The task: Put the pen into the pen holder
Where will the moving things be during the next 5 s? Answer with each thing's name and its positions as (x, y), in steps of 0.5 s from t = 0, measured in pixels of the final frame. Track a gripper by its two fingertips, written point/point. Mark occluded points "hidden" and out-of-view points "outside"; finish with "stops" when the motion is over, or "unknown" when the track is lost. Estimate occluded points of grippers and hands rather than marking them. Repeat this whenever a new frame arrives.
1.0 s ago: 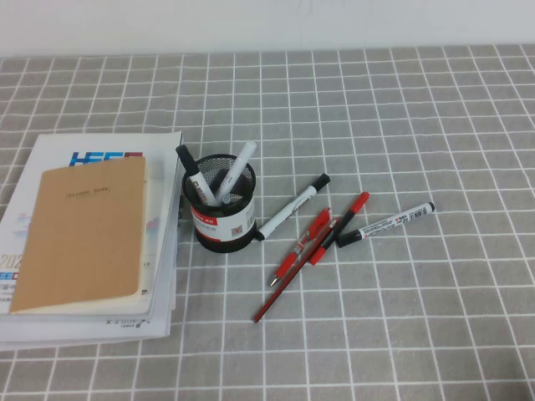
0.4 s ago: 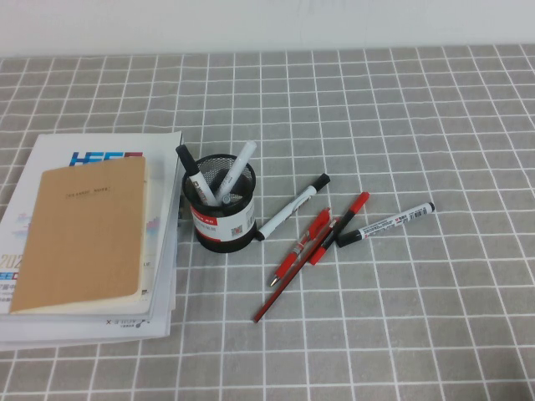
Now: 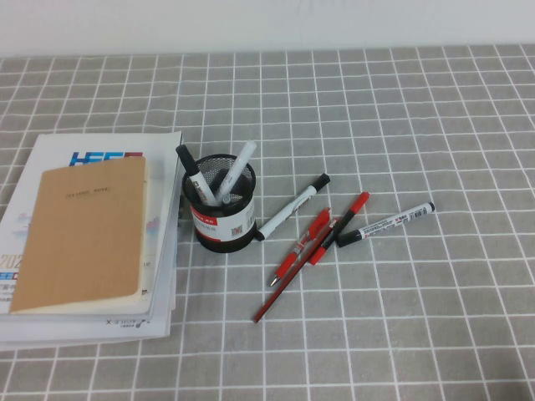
white marker with black cap and barcode: (386, 225) (386, 225) (386, 225) (386, 225) (386, 225) (386, 225) (386, 225) (386, 225) (386, 226) (366, 221) (382, 160)
red and black marker: (339, 228) (339, 228) (339, 228) (339, 228) (339, 228) (339, 228) (339, 228) (339, 228) (339, 228) (329, 222) (329, 222)
dark red pencil: (295, 271) (295, 271) (295, 271) (295, 271) (295, 271) (295, 271) (295, 271) (295, 271) (295, 271) (285, 266) (285, 266)
robot's right gripper: outside outside outside outside (489, 228)/(489, 228) (395, 202)/(397, 200) (376, 224)/(374, 195) (384, 237)/(381, 218) (374, 240)/(372, 225) (348, 219)/(351, 213) (374, 148)/(382, 146)

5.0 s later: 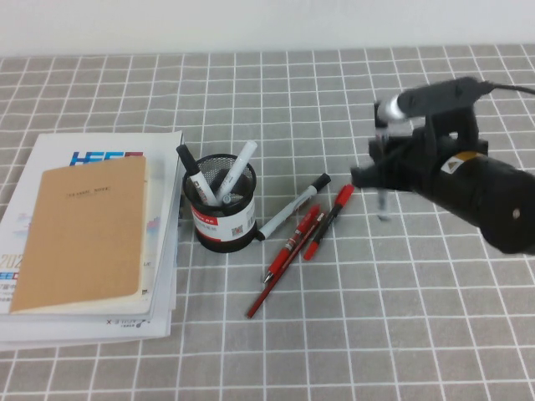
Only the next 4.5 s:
white marker with black cap and barcode: (382, 160) (250, 108) (225, 135) (222, 179) (219, 205) stops
robot's right gripper: (374, 148)/(382, 146) (224, 74)/(231, 68) (219, 135)/(225, 130) (206, 131)/(228, 113) (235, 90)/(236, 90) (426, 156)/(426, 156) outside outside outside outside

